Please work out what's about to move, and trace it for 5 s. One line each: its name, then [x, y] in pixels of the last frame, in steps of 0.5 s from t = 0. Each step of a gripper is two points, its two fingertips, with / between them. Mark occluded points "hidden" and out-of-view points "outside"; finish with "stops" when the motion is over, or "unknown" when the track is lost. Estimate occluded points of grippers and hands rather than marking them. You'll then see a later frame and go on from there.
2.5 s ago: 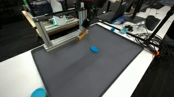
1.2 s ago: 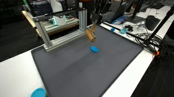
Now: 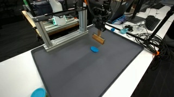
wooden roller: [99, 37] [98, 38] [98, 40] [97, 42] [94, 45] stops
gripper: [102, 26]/[98, 24] [100, 29]/[95, 28] [99, 29]/[95, 27] [100, 30]/[96, 28] [98, 35]/[94, 32] [98, 36]/[94, 33] [98, 36]/[94, 34] [99, 36]/[95, 34] [98, 37]/[93, 34] stops

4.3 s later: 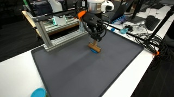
wooden roller: [95, 46] [95, 46] [95, 46] [95, 46] [96, 45] [97, 42] [98, 40] [97, 41] [97, 42] [97, 43] [95, 45]
gripper: [98, 37]/[93, 35] [98, 37]/[93, 35] [98, 38]/[93, 35] [99, 38]/[94, 36] [99, 37]/[94, 35] [100, 36]/[95, 34] [102, 33]/[97, 31] [104, 31]/[99, 29] [100, 32]/[96, 30] [99, 35]/[95, 33] [97, 37]/[93, 34]

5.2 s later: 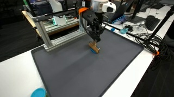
wooden roller: [94, 47] [91, 48] [88, 49] [99, 40] [99, 23] [100, 21] [103, 22] [103, 22] [90, 19] [82, 18] [79, 19]
gripper: [97, 38]/[93, 35] [97, 38]/[94, 35] [94, 39]/[91, 36] [103, 31]/[99, 28] [103, 6]/[102, 4] [99, 4]/[99, 2] [103, 9]/[105, 6] [102, 9]/[104, 7] outside [79, 1]/[84, 0] [76, 3]/[81, 2]

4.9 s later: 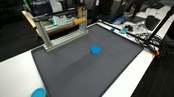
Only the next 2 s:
wooden roller: [80, 19] [76, 20] [76, 19] [76, 20] [75, 21]
gripper: [77, 2]/[82, 2] [72, 6]/[77, 6] [73, 6]/[77, 5] [71, 6]/[76, 5] [68, 3]/[77, 1]

